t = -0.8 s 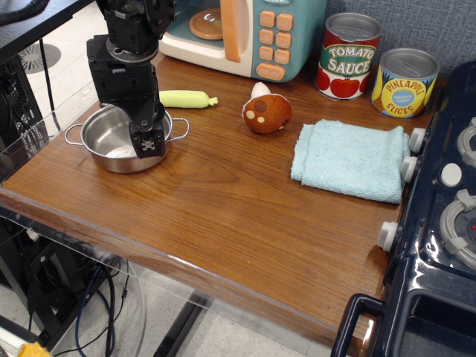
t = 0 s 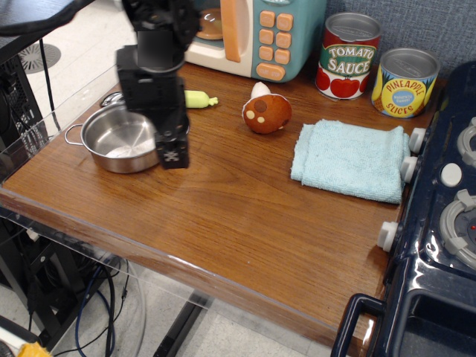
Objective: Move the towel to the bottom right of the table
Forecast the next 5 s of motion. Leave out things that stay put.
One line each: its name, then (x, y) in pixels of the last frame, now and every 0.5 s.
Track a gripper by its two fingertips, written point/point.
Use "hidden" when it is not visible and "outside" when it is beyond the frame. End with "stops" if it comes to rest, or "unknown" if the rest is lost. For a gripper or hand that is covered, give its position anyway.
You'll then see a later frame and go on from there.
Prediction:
light blue towel: (351, 161) (351, 161) (351, 161) (351, 161) (351, 161) (319, 188) (288, 215) (262, 237) (261, 242) stops
black robot gripper: (176, 167)/(174, 158) (244, 164)/(244, 156) (313, 162)/(314, 153) (346, 169)/(348, 161) (356, 183)/(357, 174) (320, 214)/(322, 204) (284, 245)/(287, 235) (252, 270)/(256, 259) (237, 268)/(241, 258) (227, 245)/(232, 235) (216, 210)/(221, 201)

